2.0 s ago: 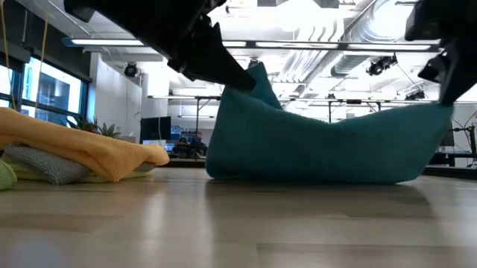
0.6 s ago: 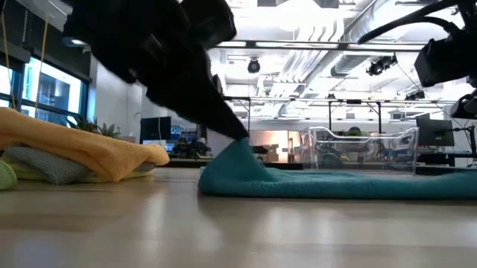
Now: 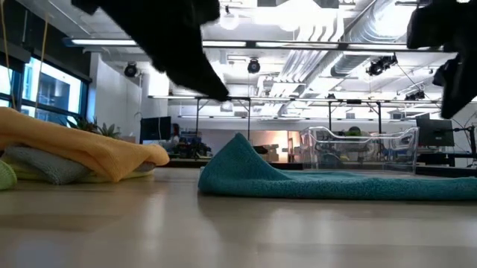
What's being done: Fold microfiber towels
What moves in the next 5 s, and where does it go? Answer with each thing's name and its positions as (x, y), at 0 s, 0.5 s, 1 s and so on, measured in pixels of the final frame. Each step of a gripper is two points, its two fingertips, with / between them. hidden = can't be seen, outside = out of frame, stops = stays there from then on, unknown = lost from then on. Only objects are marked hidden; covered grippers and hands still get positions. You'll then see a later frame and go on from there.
teal microfiber towel: (337, 181) (338, 181) (339, 181) (339, 181) (340, 183) (347, 187) (350, 188) (350, 187) (353, 188) (357, 189) (361, 191)
robot's left gripper: (229, 99)/(230, 95) (254, 143)/(254, 143) (246, 75)/(246, 75) (243, 67)/(243, 67) (238, 128)/(238, 128) (215, 157)/(215, 157) (224, 189)/(224, 189) (232, 159)/(232, 159) (256, 84)/(256, 84) (286, 71)/(286, 71) (324, 78)/(324, 78)
robot's right gripper: (457, 104)/(445, 119) (435, 158)/(435, 159) (417, 152)/(417, 152) (387, 134)/(387, 134) (413, 197)/(413, 197) (468, 210)/(468, 210) (464, 210)/(464, 210) (465, 210)/(465, 210) outside (464, 145)/(464, 145) (439, 133)/(439, 133)

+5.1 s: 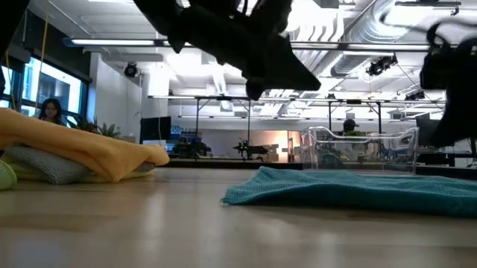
teal microfiber towel: (361, 191) (362, 192) (366, 196) (369, 199) (369, 199) (369, 199) (369, 199) (367, 198) (359, 190) (355, 180) (348, 196)
robot's left gripper: (319, 88)/(319, 88) (309, 154)/(309, 154) (323, 187)/(323, 187) (319, 101)/(319, 101) (285, 106)/(285, 106) (252, 115)/(252, 115) (245, 137)/(245, 137) (251, 184)/(251, 184) (247, 190)/(247, 190) (237, 203)/(237, 203) (226, 180)/(226, 180)
robot's right gripper: (432, 145)/(432, 145) (382, 165)/(382, 165) (374, 183)/(374, 183) (383, 150)/(383, 150) (376, 135)/(376, 135) (348, 131)/(349, 133) (324, 167)/(329, 175) (333, 169)/(339, 182) (325, 134)/(329, 153) (388, 35)/(371, 72) (445, 145)/(428, 153)

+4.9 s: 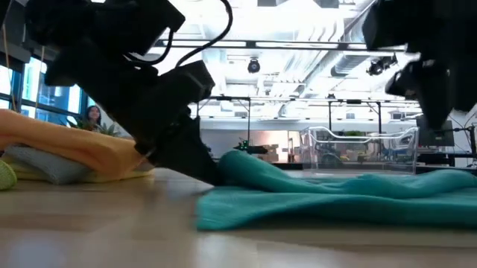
teal microfiber towel: (349, 196) (343, 194) (343, 194) (350, 184) (355, 179) (353, 189) (352, 192) (352, 193) (360, 194) (369, 195) (375, 195)
robot's left gripper: (226, 188)/(226, 188) (225, 185)/(225, 185) (225, 184)/(225, 184) (223, 186)/(223, 186) (223, 187)/(223, 187) (235, 175)/(235, 175) (229, 179)/(229, 179) (234, 106)/(234, 106) (226, 119)/(226, 119) (227, 119)/(227, 119) (235, 137)/(236, 136)
robot's right gripper: (456, 116)/(433, 130) (386, 160)/(381, 166) (371, 197)/(365, 199) (355, 146)/(354, 146) (350, 122)/(350, 122) (381, 150)/(381, 150) (383, 140)/(392, 142) (422, 130)/(417, 142) (445, 163)/(445, 163) outside outside

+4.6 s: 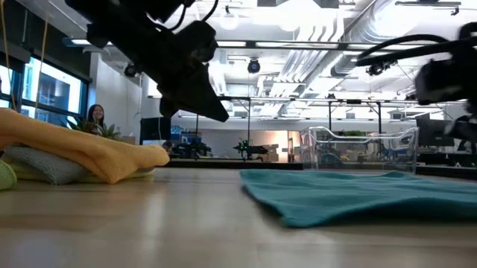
teal microfiber towel: (371, 195) (376, 195) (380, 196) (378, 193) (373, 190) (373, 190) (373, 190) (373, 188) (350, 183) (350, 183) (357, 191)
robot's left gripper: (227, 120)/(227, 120) (235, 145)/(237, 144) (264, 178)/(269, 187) (263, 167)/(268, 181) (247, 154)/(255, 169) (255, 176)/(259, 183) (276, 168)/(277, 175) (279, 176)/(280, 178) (267, 164)/(267, 166) (260, 163)/(260, 168) (257, 155)/(256, 164)
robot's right gripper: outside outside outside outside outside outside outside outside outside (416, 145)/(416, 145) outside

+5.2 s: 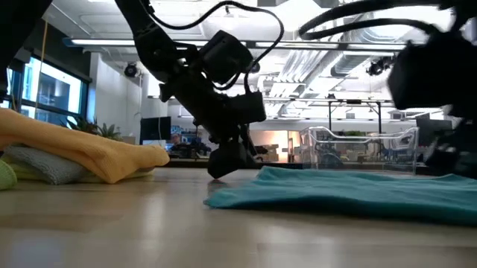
teal microfiber towel: (359, 194) (367, 197) (374, 201) (378, 201) (376, 200) (376, 202) (376, 202) (377, 202) (372, 197) (362, 193) (358, 192)
robot's left gripper: (255, 155)/(256, 164) (272, 137)/(271, 135) (257, 167)/(250, 172) (284, 178)/(279, 186) (271, 176)/(271, 176) (260, 142)/(260, 143) (302, 102)/(302, 102) (303, 186)/(303, 186) (285, 200)/(285, 200) (266, 189)/(266, 189) (257, 144)/(257, 144)
robot's right gripper: outside outside outside outside outside outside outside (457, 185)/(457, 185) (409, 181)/(409, 181) (414, 178)/(414, 178) (397, 137)/(397, 137)

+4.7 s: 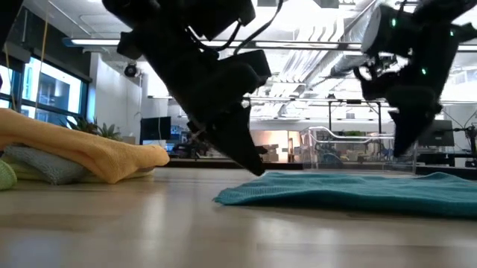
robot's left gripper: (262, 176)/(262, 176) (268, 119)/(268, 119) (257, 73)/(257, 73) (254, 82)/(254, 82) (252, 84)/(252, 84) (251, 79)/(251, 79) (251, 80)/(251, 80) (251, 84)/(251, 84) (267, 135)/(273, 128) (278, 174)/(289, 173) (280, 181)/(285, 182)
robot's right gripper: (397, 159)/(397, 159) (395, 119)/(395, 119) (392, 109)/(392, 109) (411, 124)/(413, 131) (433, 168)/(458, 171) (429, 181)/(463, 186) (433, 182)/(455, 185) (446, 184)/(447, 184) (444, 184)/(445, 184) (441, 183)/(441, 183) (431, 182)/(431, 182)

